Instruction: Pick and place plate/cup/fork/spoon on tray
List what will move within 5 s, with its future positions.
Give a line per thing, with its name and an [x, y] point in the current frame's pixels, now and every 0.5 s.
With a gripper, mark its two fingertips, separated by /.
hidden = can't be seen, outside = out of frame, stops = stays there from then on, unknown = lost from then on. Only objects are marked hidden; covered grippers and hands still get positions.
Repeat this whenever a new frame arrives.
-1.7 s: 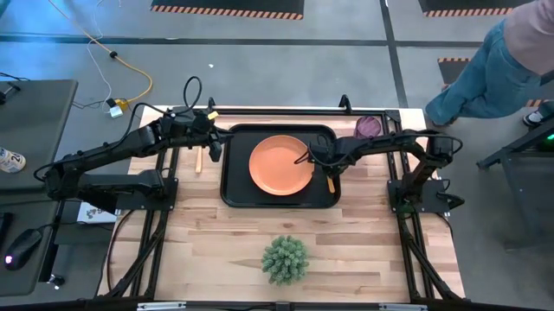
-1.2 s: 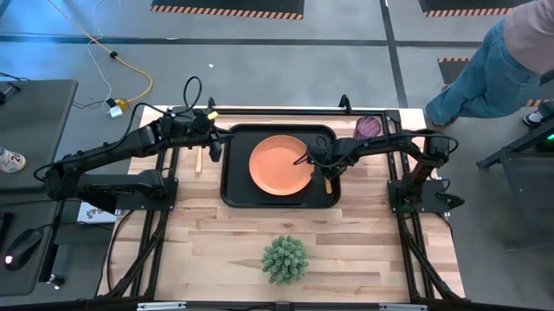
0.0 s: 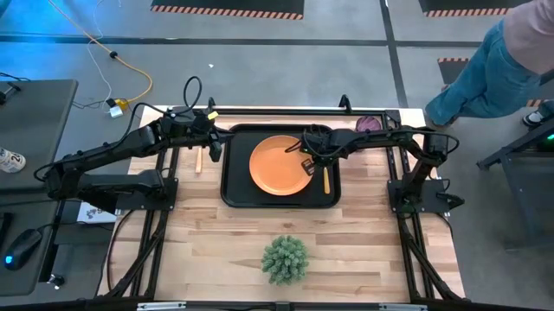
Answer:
robot's left gripper: [233, 133]/[234, 135] [233, 133]/[234, 135] [233, 133]/[234, 135] [233, 133]/[234, 135] [228, 125]/[231, 129] [206, 119]/[212, 121] [198, 132]/[204, 133] [195, 139]/[201, 141] [195, 144]/[201, 145] [195, 148]/[201, 148] [196, 150]/[202, 150]

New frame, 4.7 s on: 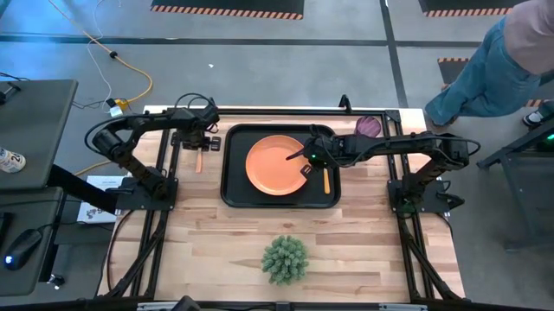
fork with pink handle: [200, 152] [200, 152] [201, 152] [203, 152] [210, 152] [225, 154] [242, 157] [252, 159] [254, 158] stops
robot's left gripper: [195, 150]/[202, 150] [198, 150]/[201, 151] [198, 151]/[199, 151] [202, 149]/[204, 149] [211, 148]/[212, 148] [226, 152]/[227, 153] [242, 159]/[243, 160] [253, 160]/[254, 161] [256, 157]/[257, 158] [256, 155]/[257, 156] [258, 151]/[259, 153]
robot's right gripper: [311, 160]/[313, 158] [311, 160]/[313, 158] [310, 161]/[313, 158] [310, 163]/[312, 160] [307, 167]/[310, 165] [300, 181]/[302, 178] [311, 187]/[314, 185] [325, 185]/[328, 183] [312, 175]/[315, 173] [295, 162]/[298, 160] [273, 152]/[275, 148]

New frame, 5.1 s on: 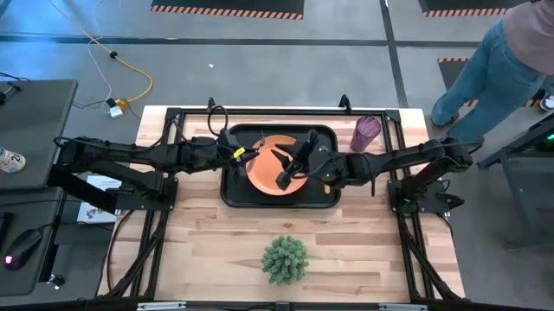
fork with pink handle: [255, 154] [256, 150] [258, 147] [264, 146] [269, 145] [269, 145] [270, 146] [276, 146] [298, 150] [309, 157] [317, 164]
robot's left gripper: [258, 151]/[259, 152] [259, 145]/[260, 147] [259, 142]/[259, 143] [262, 141]/[262, 143] [270, 142]/[271, 143] [270, 141]/[271, 143] [271, 142]/[272, 145] [269, 142]/[272, 150] [259, 145]/[262, 152] stops
robot's right gripper: [271, 150]/[274, 146] [267, 141]/[272, 134] [264, 136]/[268, 129] [264, 132]/[269, 125] [267, 130]/[272, 124] [272, 124]/[272, 124] [272, 124]/[272, 124] [275, 126]/[275, 126] [296, 131]/[296, 131] [321, 136]/[321, 136] [327, 141]/[327, 141]

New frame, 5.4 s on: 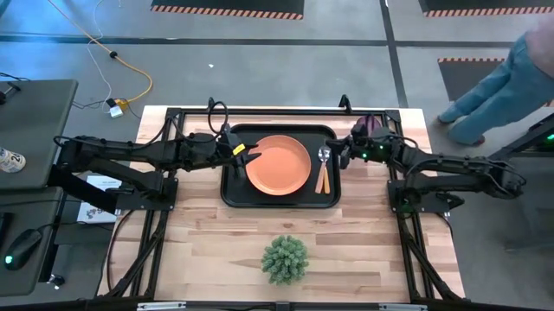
fork with pink handle: [323, 169] [320, 171] [318, 173] [318, 173] [317, 173] stops
robot's right gripper: [325, 143]/[325, 143] [319, 144]/[319, 144] [322, 147]/[322, 147] [322, 144]/[322, 144] [318, 146]/[318, 146] [313, 147]/[313, 147] stops

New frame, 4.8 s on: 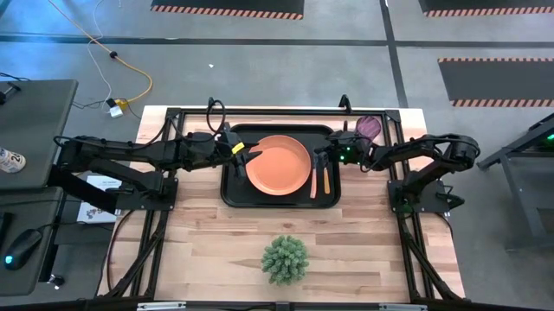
robot's left gripper: [260, 144]/[262, 152] [260, 143]/[263, 151] [260, 144]/[263, 151] [260, 143]/[263, 151] [260, 143]/[263, 151] [260, 143]/[263, 151] [260, 143]/[263, 151] [260, 143]/[263, 151] [260, 143]/[263, 151] [258, 144]/[260, 151] [235, 133]/[239, 141]
robot's right gripper: [314, 150]/[314, 150] [309, 151]/[309, 151] [312, 150]/[312, 150] [312, 150]/[312, 150] [314, 150]/[314, 150] [313, 150]/[315, 150] [313, 150]/[315, 150] [309, 152]/[311, 151] [310, 168]/[312, 167] [312, 173]/[314, 171] [332, 152]/[334, 150]

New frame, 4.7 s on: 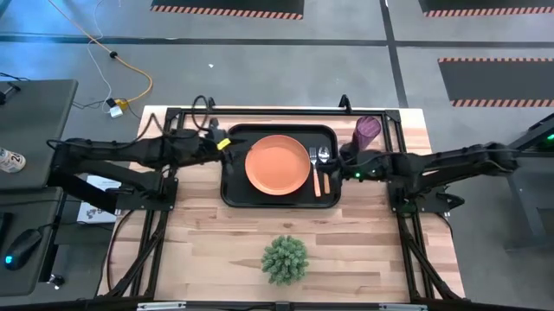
purple cup: [365, 134] [365, 134] [365, 134] [365, 134] [365, 134] [365, 134] [363, 136] [352, 142] [332, 151] [301, 162] [276, 176]
robot's left gripper: [249, 140]/[252, 148] [231, 133]/[234, 141] [230, 130]/[235, 140] [230, 130]/[235, 140] [230, 130]/[235, 140] [230, 130]/[235, 140] [230, 130]/[235, 140] [230, 131]/[235, 140] [235, 143]/[238, 151] stops
robot's right gripper: [317, 167]/[318, 165] [342, 144]/[344, 142] [357, 132]/[362, 128] [360, 135]/[365, 130] [358, 138]/[363, 134] [361, 140]/[362, 139] [361, 143]/[361, 143] [360, 152]/[360, 152] [337, 155]/[337, 155] [304, 169]/[304, 169] [282, 183]/[282, 183]

